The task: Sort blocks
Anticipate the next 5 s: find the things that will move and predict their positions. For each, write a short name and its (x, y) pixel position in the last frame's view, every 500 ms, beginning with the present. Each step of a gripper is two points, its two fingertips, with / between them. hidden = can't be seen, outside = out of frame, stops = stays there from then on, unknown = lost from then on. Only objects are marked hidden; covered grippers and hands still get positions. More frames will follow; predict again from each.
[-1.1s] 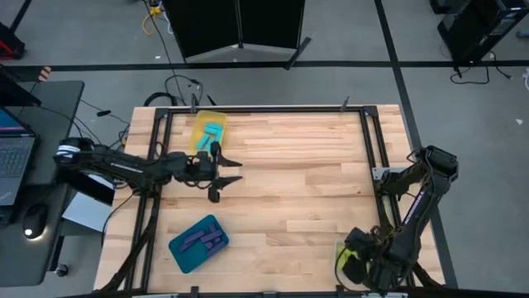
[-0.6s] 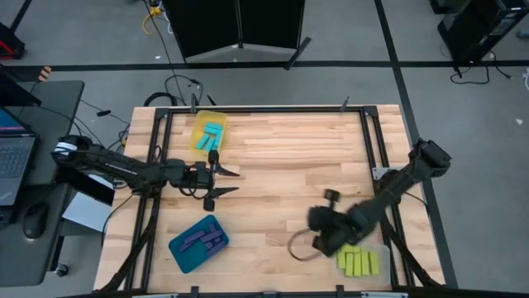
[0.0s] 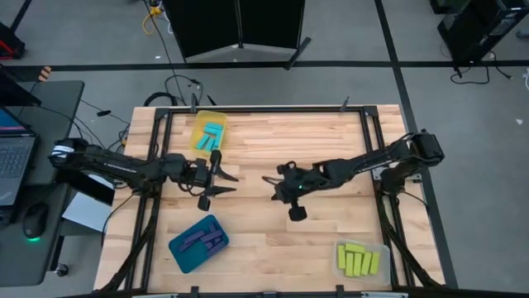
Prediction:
robot's left gripper: (238, 181)/(236, 190) (234, 180)/(234, 181) (230, 181)/(229, 182) (223, 174)/(223, 175) (215, 172)/(215, 173) (202, 170)/(202, 170) (202, 170)/(202, 171) (204, 166)/(204, 167) (204, 161)/(205, 162) stops
robot's right gripper: (273, 200)/(273, 200) (283, 189)/(283, 189) (302, 181)/(302, 181) (313, 178)/(313, 178) (314, 176)/(314, 175) (316, 175)/(316, 175) (323, 177)/(323, 177) (327, 173)/(327, 173) (327, 166)/(327, 166) (326, 159)/(326, 159) (330, 145)/(330, 145)

